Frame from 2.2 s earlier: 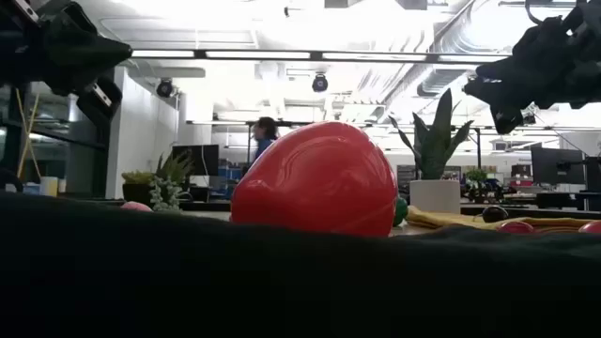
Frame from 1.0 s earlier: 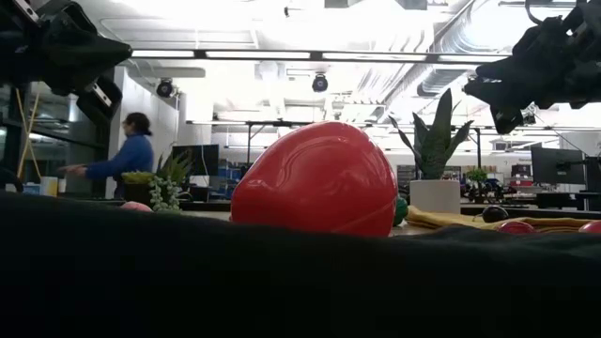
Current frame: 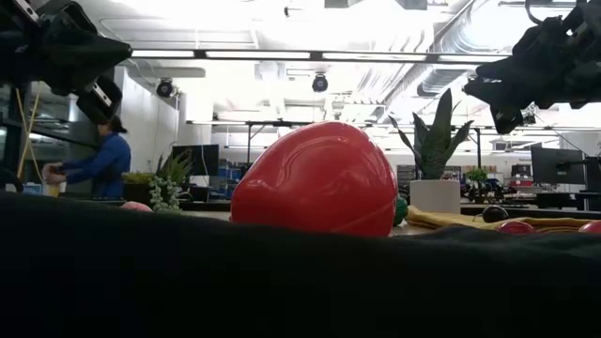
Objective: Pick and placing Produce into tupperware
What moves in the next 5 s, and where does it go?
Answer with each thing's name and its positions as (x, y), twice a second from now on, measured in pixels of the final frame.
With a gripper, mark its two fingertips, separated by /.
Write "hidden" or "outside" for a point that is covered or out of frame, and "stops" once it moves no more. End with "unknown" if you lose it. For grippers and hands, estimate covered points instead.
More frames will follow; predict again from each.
robot's left gripper: (130, 52)/(130, 52) (132, 50)/(132, 50) (132, 50)/(132, 50) (134, 54)/(134, 54) (127, 49)/(127, 49) (129, 53)/(129, 53) (149, 65)/(149, 65) (155, 72)/(155, 72) outside outside outside
robot's right gripper: (474, 76)/(464, 91) (474, 76)/(464, 91) (473, 76)/(464, 93) (468, 74)/(466, 96) (465, 78)/(467, 98) (458, 78)/(456, 98) outside/(489, 2) outside outside outside outside

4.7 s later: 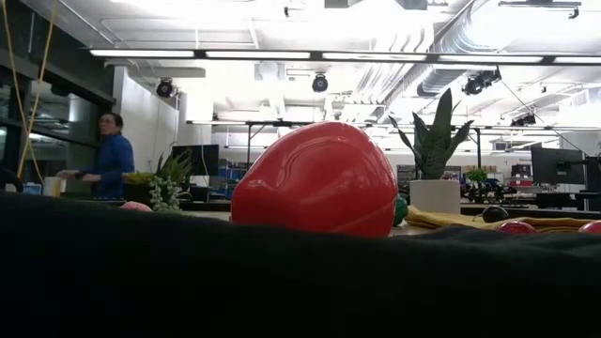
robot's left gripper: outside outside outside outside outside outside (140, 42)/(140, 42) (140, 58)/(140, 58) (136, 58)/(136, 58) (129, 57)/(129, 57) (126, 61)/(126, 61)
robot's right gripper: outside outside outside outside/(410, 5) (426, 20)/(427, 28) (431, 17)/(433, 24) (468, 101)/(473, 106) (494, 137)/(514, 143) (478, 169)/(501, 174) (479, 212)/(501, 212) (480, 223)/(503, 222)

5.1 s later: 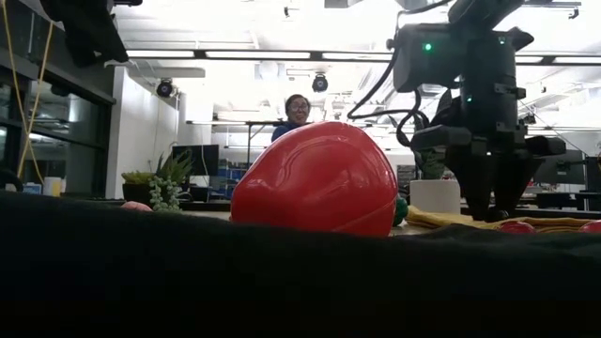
dark cherry: (495, 215) (494, 215) (492, 214) (438, 144) hidden hidden (326, 14) (303, 84) hidden hidden hidden
robot's left gripper: (126, 61)/(126, 61) (126, 61)/(126, 60) (126, 60)/(126, 60) (124, 59)/(124, 59) (127, 57)/(127, 57) (150, 29)/(150, 29) (163, 17)/(163, 16) stops
robot's right gripper: (479, 222)/(502, 222) (484, 222)/(500, 221) (481, 219)/(494, 219) (436, 155)/(448, 157) (374, 57)/(384, 65) outside (319, 12)/(324, 21) (297, 85)/(303, 91) (297, 137)/(304, 141) (297, 161)/(304, 164) (294, 170)/(301, 173)

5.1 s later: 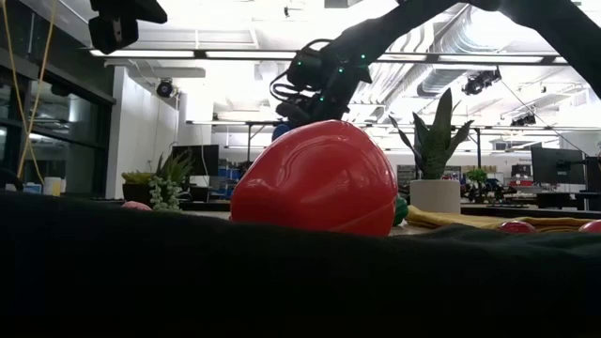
robot's left gripper: (165, 21)/(165, 21) (165, 21)/(165, 21) (165, 21)/(165, 21) (164, 22)/(164, 22) (164, 23)/(164, 23) (184, 1)/(184, 1) outside outside outside outside outside
robot's right gripper: (294, 170)/(301, 173) (292, 169)/(302, 174) (269, 119)/(278, 128) (282, 28)/(288, 40) outside outside outside outside outside outside outside

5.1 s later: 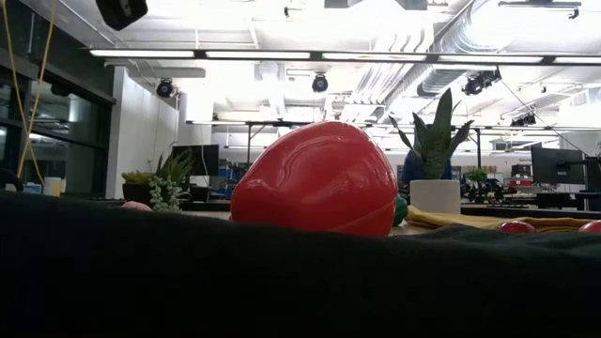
robot's left gripper: outside outside outside outside outside (182, 1)/(182, 1) (182, 1)/(182, 1) (180, 4)/(180, 4) stops
robot's right gripper: outside outside outside (598, 114)/outside outside outside outside/(593, 215) outside/(579, 231) outside/(584, 249) outside/(584, 249) outside/(578, 262)

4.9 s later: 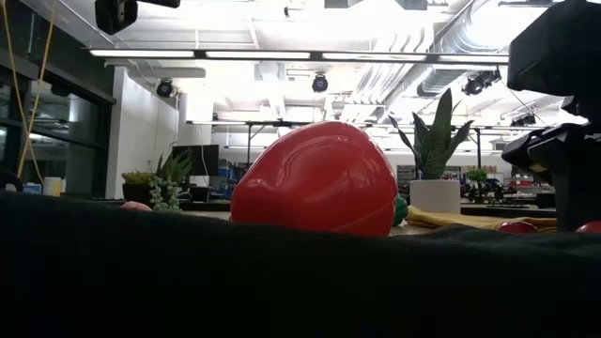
small red fruit: (596, 235) (598, 235) (587, 156) (576, 77) (480, 48) (385, 18) (320, 15) (300, 51) (293, 89) (302, 124) hidden
robot's right gripper: outside/(577, 262) outside/(589, 263) outside (595, 86)/(551, 102) outside/(424, 12) outside (307, 5)/(313, 13) (281, 40)/(288, 46) (284, 92)/(292, 96) (294, 126)/(301, 129) (297, 154)/(305, 157)

